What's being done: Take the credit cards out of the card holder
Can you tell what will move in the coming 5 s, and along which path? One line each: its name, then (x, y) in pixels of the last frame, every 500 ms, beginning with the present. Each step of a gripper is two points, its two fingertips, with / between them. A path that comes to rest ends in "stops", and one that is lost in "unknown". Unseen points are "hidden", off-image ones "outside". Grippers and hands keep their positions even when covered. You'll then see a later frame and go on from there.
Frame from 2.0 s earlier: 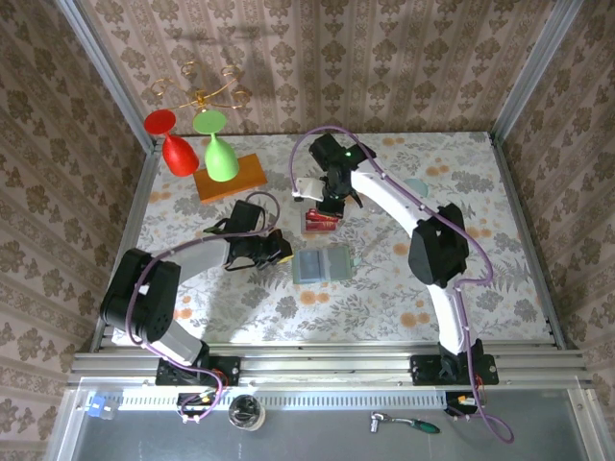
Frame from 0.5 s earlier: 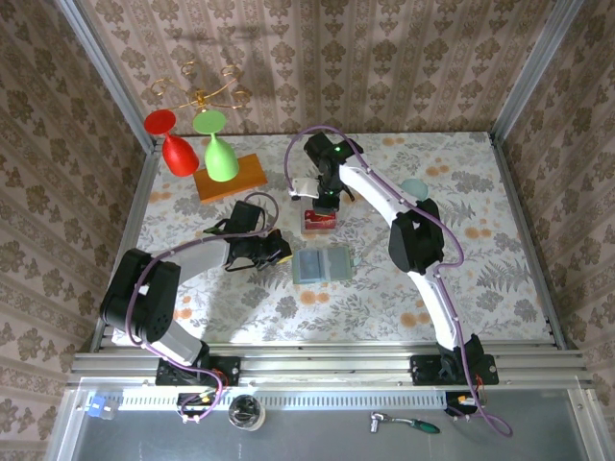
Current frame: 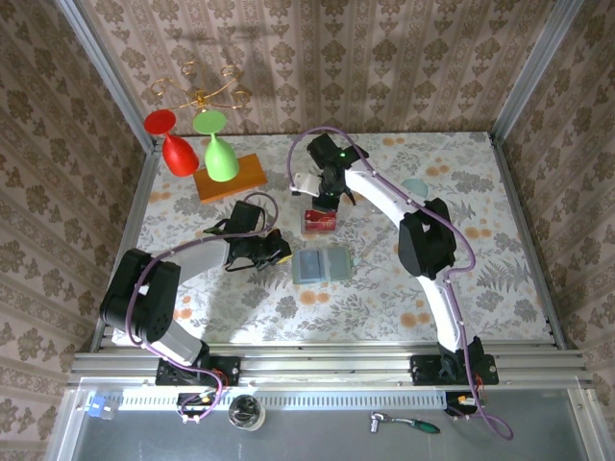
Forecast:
robot's right gripper: (319, 207)/(320, 203) (320, 198)/(321, 194) (322, 206)/(323, 201) (321, 206)/(322, 202) (325, 205)/(326, 200) (326, 216)/(329, 212) (313, 239)/(319, 238) (312, 252)/(317, 253) (309, 256)/(316, 258) (308, 261)/(315, 263) (310, 263)/(318, 265)

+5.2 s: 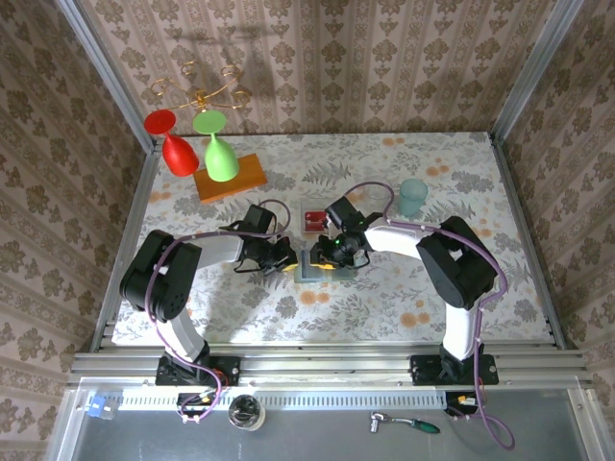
robot's left gripper: (296, 264)/(297, 263) (295, 264)/(296, 264) (301, 256)/(302, 255) (305, 257)/(310, 254) (308, 260)/(312, 257) (312, 259)/(315, 257) (319, 255)/(323, 252) (330, 254)/(337, 251) (338, 252)/(346, 248) (342, 251)/(349, 247) (319, 256)/(326, 251)
robot's right gripper: (312, 263)/(320, 265) (316, 263)/(323, 265) (317, 263)/(324, 265) (318, 263)/(324, 265) (318, 263)/(324, 265) (318, 261)/(324, 263) (326, 248)/(333, 250) (345, 246)/(351, 249) (354, 250)/(361, 253) (355, 254)/(361, 257) (329, 253)/(336, 256)

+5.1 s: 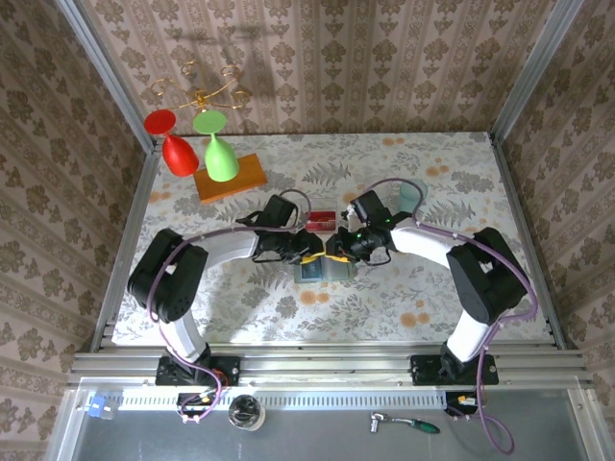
robot's left gripper: (316, 256)/(323, 252) (302, 260)/(309, 256) (302, 259)/(308, 255) (301, 262)/(304, 261) (302, 262)/(303, 261) (302, 262)/(303, 261) (301, 262)/(303, 261) (301, 262)/(303, 261) (301, 262)/(303, 260) (306, 260)/(307, 259) (307, 262)/(307, 262)
robot's right gripper: (326, 254)/(333, 256) (321, 259)/(327, 261) (323, 263)/(330, 265) (321, 259)/(328, 261) (318, 258)/(324, 260) (317, 260)/(322, 262) (317, 260)/(322, 262) (320, 260)/(326, 262) stops

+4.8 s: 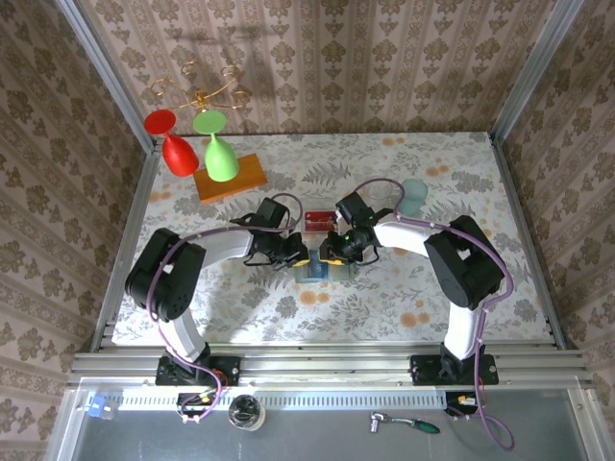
blue credit card: (318, 264) (318, 264) (318, 264) (318, 263) (318, 262) (322, 260) (326, 249) (331, 239) (334, 227) (331, 206) (322, 190)
robot's left gripper: (307, 260)/(308, 259) (307, 262)/(308, 262) (307, 263)/(308, 262) (307, 263)/(308, 262) (307, 263)/(308, 262) (307, 263)/(308, 262) (307, 262)/(308, 262) (307, 260)/(308, 260) (300, 251)/(301, 250) (290, 245)/(291, 244) (286, 240)/(287, 240)
robot's right gripper: (322, 258)/(329, 260) (322, 260)/(329, 262) (322, 260)/(329, 262) (320, 258)/(326, 260) (323, 257)/(325, 258) (328, 255)/(330, 256) (334, 252)/(335, 253) (336, 243)/(337, 243) (336, 220)/(336, 220) (329, 198)/(329, 198) (321, 185)/(322, 184)

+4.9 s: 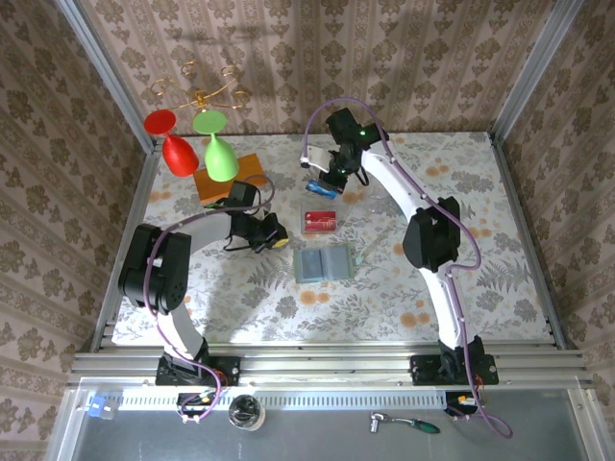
blue credit card: (322, 189) (323, 197) (322, 202) (320, 204) (320, 204) (321, 206) (321, 206) hidden hidden hidden hidden
robot's left gripper: (286, 240)/(288, 239) (287, 238)/(288, 237) (287, 238)/(288, 237) (287, 237)/(288, 236) (286, 239)/(287, 238) (286, 240)/(287, 239) (288, 239)/(289, 238) (294, 255)/(295, 254) stops
robot's right gripper: (322, 184)/(322, 184) (323, 195)/(323, 195) (323, 195)/(324, 191) (317, 189)/(319, 184) (316, 196)/(318, 191) (315, 195)/(317, 190) (317, 200)/(319, 194) (319, 230)/(322, 221) (321, 227)/(325, 213) (321, 223)/(324, 208) (320, 221)/(323, 206)

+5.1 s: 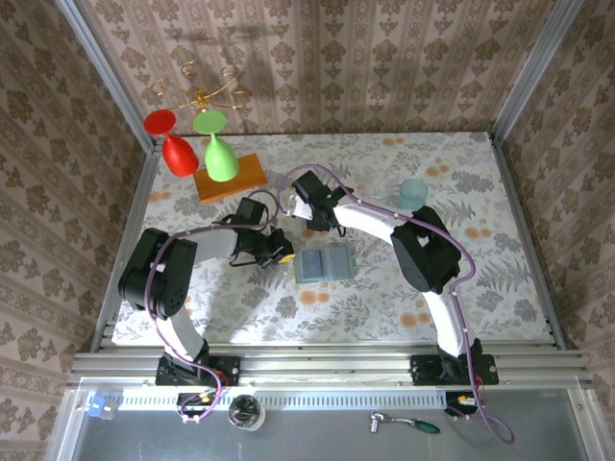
robot's left gripper: (293, 255)/(294, 254) (292, 255)/(293, 254) (300, 261)/(301, 261) (297, 266)/(298, 265) (297, 268)/(298, 268) (296, 267)/(296, 267) (296, 267)/(296, 266) (296, 267)/(296, 266) (296, 266)/(296, 266) (301, 252)/(305, 250) (306, 255)/(313, 251)
robot's right gripper: (319, 220)/(322, 205) (320, 220)/(323, 206) (316, 232)/(325, 221) (314, 257)/(323, 254) (311, 256)/(319, 257) (308, 257)/(317, 259) (309, 260)/(317, 262) (316, 259)/(324, 261) (319, 260)/(326, 262) stops

